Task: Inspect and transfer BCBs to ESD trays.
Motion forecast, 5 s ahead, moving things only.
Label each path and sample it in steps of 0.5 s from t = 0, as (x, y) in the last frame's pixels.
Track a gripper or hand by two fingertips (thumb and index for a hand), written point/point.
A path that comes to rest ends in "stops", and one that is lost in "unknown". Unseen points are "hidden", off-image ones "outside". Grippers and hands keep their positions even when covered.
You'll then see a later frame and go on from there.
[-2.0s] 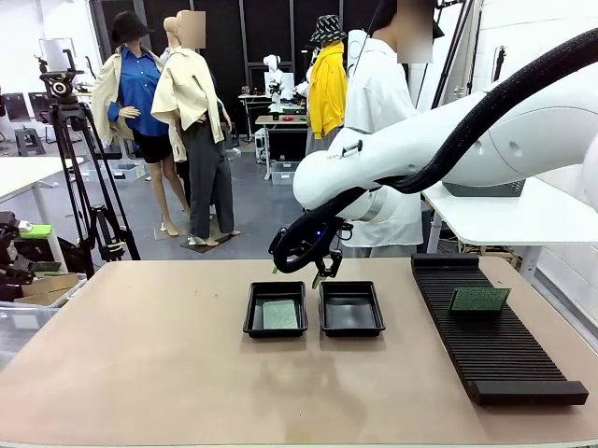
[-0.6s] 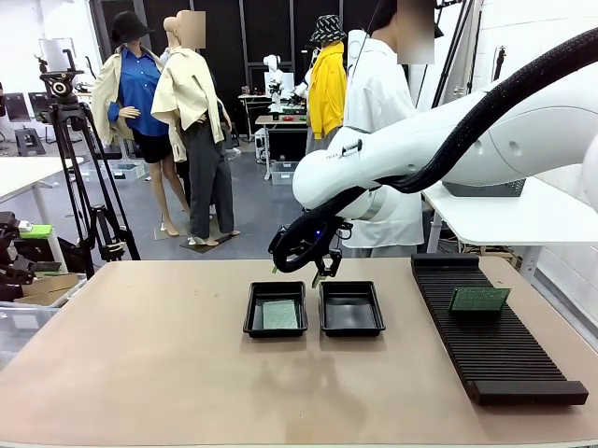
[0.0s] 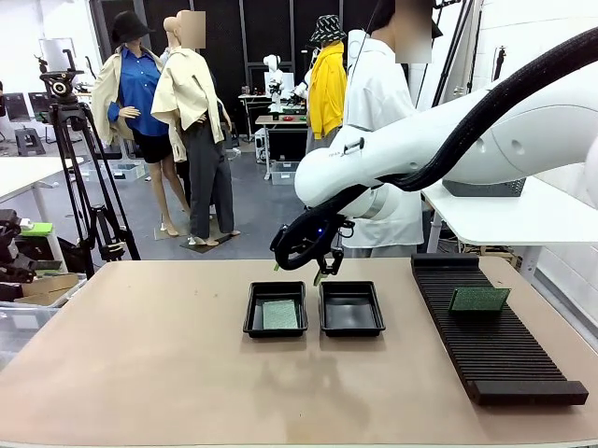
hand on the right: outside outside outside outside (483, 144)/(487, 147) (448, 174)/(449, 179) (413, 205)/(412, 210) (377, 235)/(375, 241) (388, 233)/(385, 239) (398, 231)/(395, 238) (452, 178)/(451, 186)
robot's left gripper: (52, 232)/(61, 265) (87, 204)/(87, 240) (142, 195)/(129, 228) (191, 202)/(166, 227) (230, 217)/(198, 232) (251, 244)/(216, 251) (268, 272)/(232, 279) (271, 295)/(234, 300) (273, 303)/(237, 308) (272, 300)/(238, 306) (270, 302)/(245, 307)
robot's right gripper: (314, 284)/(278, 269) (341, 263)/(307, 244) (384, 248)/(354, 222) (425, 239)/(404, 206) (460, 249)/(447, 212) (476, 255)/(467, 219) stops

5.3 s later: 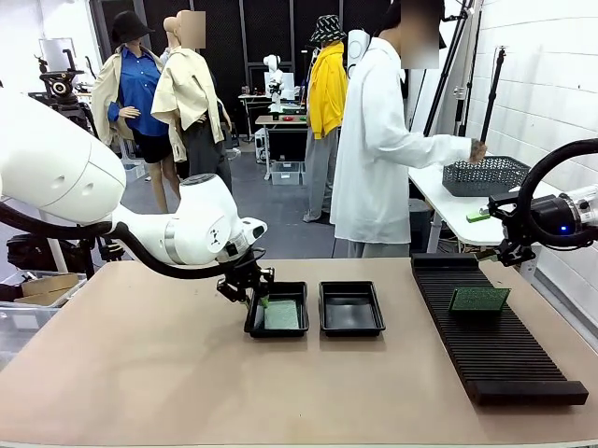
black plastic tray: (278, 310) (278, 309) (278, 309) (274, 309) (257, 310) (229, 313) (197, 313) (157, 314) (117, 319) (99, 319) (85, 318)
green circuit board: (280, 315) (281, 315) (281, 315) (278, 314) (261, 315) (233, 318) (202, 318) (162, 319) (125, 325) (107, 325) (93, 325)
hand on the right: (484, 147)/(485, 154) (485, 162)/(488, 169) (487, 172)/(491, 178) (490, 169)/(492, 175) (495, 149)/(495, 156) (501, 121)/(502, 128) (507, 128)/(508, 135) (506, 129)/(508, 136) (506, 128)/(507, 135) (508, 125)/(511, 130) (510, 120)/(516, 124)
robot's left gripper: (266, 305)/(250, 308) (255, 306)/(254, 306) (255, 306)/(254, 306) (254, 306)/(253, 306) (233, 305)/(232, 305) (208, 312)/(207, 312) (173, 309)/(172, 309) (135, 308)/(134, 309) (98, 315)/(97, 315) (70, 318)/(69, 318) (63, 313)/(62, 314)

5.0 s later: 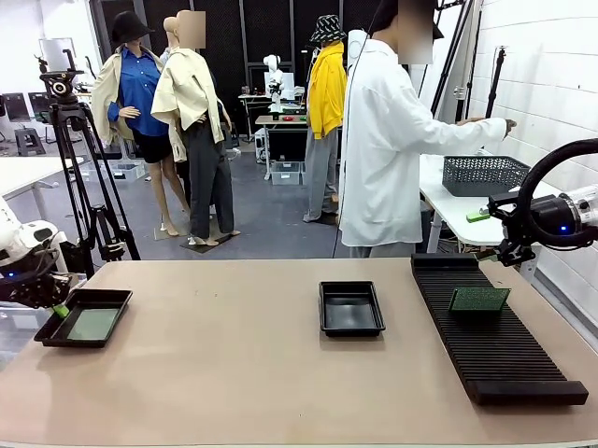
hand on the right: (510, 120)/(516, 124) (509, 119)/(515, 122) (510, 119)/(516, 122) (504, 121)/(510, 124) (488, 126)/(492, 129) (487, 130)/(490, 136) (492, 128)/(497, 131) (487, 123)/(495, 127) (489, 124)/(496, 129) (493, 127)/(497, 134) (487, 130)/(490, 136)
hand on the left: (480, 119)/(489, 120) (478, 119)/(487, 120) (479, 118)/(487, 120) (482, 117)/(490, 117) (487, 115)/(497, 111) (484, 115)/(490, 111) (466, 121)/(471, 122) (471, 119)/(476, 121) outside outside (470, 124)/(478, 127)
robot's left gripper: (63, 313)/(62, 314) (65, 315)/(62, 316) (75, 307)/(55, 314) (70, 286)/(35, 301) (70, 286)/(35, 301) (70, 286)/(35, 301) (70, 286)/(35, 301) (70, 286)/(35, 301) (70, 286)/(35, 301) (70, 286)/(35, 301) (61, 270)/(36, 292)

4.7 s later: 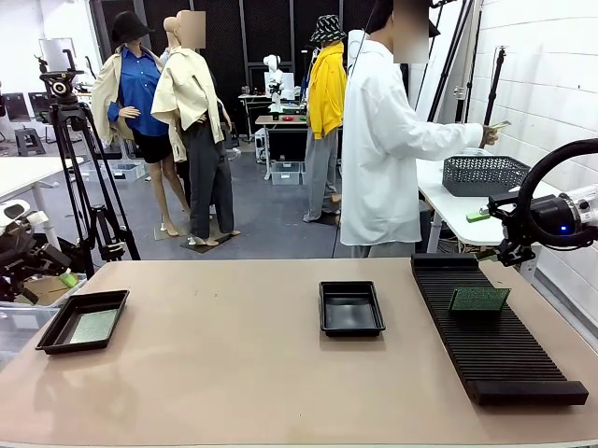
hand on the right: (494, 128)/(498, 135) (482, 130)/(485, 136) (469, 129)/(473, 133) (461, 135)/(465, 140) (441, 158)/(443, 163) (412, 188)/(412, 194) (383, 219)/(380, 226) (369, 236)/(364, 242) (373, 237)/(370, 243) (385, 234)/(381, 240) (398, 233)/(394, 239)
hand on the left: outside (469, 124)/(477, 127) (462, 124)/(468, 127) (456, 129)/(460, 133) outside outside outside outside outside outside outside
robot's left gripper: (71, 284)/(38, 299) (39, 263)/(21, 289) (12, 246)/(7, 280) outside/(4, 274) (2, 228)/(9, 266) stops
robot's right gripper: (477, 257)/(469, 221) (477, 257)/(469, 221) (477, 257)/(469, 221) (477, 257)/(469, 221) (477, 257)/(469, 221) (477, 257)/(469, 221) (477, 257)/(468, 221) (473, 237)/(459, 214) (480, 235)/(470, 235) (481, 244)/(481, 256) (483, 251)/(492, 273)

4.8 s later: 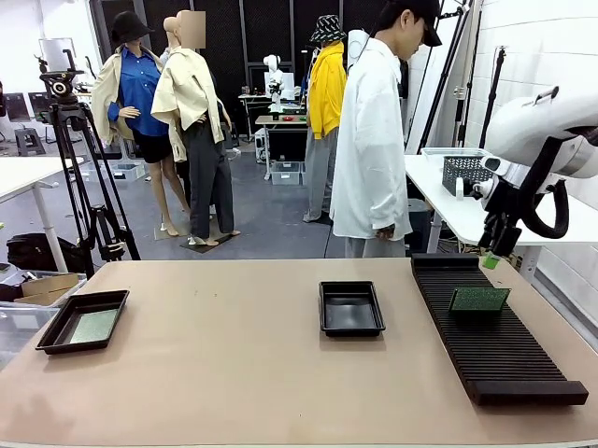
green circuit board: (479, 300) (479, 300) (479, 300) (479, 300) (479, 300) (479, 300) (479, 299) (479, 297) (478, 297) (480, 295) (485, 281)
hand on the right: (392, 232)/(389, 239) (406, 233)/(402, 240) stops
robot's right gripper: (484, 248)/(488, 267) (480, 257)/(494, 281) (480, 262)/(495, 286) (472, 273)/(487, 296) (470, 280)/(483, 302) (471, 282)/(484, 304) (473, 288)/(482, 302) (476, 296)/(478, 298) (477, 296)/(478, 297) (479, 295)/(479, 296) (485, 281)/(485, 281)

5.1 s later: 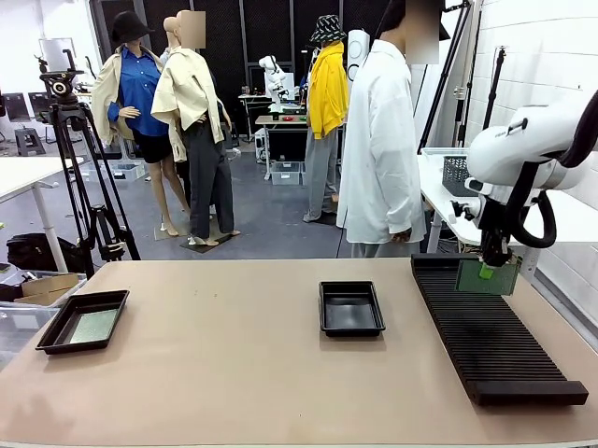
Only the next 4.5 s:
green circuit board: (487, 276) (489, 255) (480, 250) (471, 240) (445, 233) (413, 236) (379, 247) (356, 262) (349, 276) (347, 288)
robot's right gripper: (486, 275)/(486, 276) (487, 252)/(487, 253) (478, 247)/(477, 247) (470, 237)/(469, 236) (447, 227)/(446, 226) (410, 228)/(410, 228) (377, 244)/(377, 243) (356, 257)/(355, 256) (348, 273)/(348, 273) (348, 284)/(347, 284)

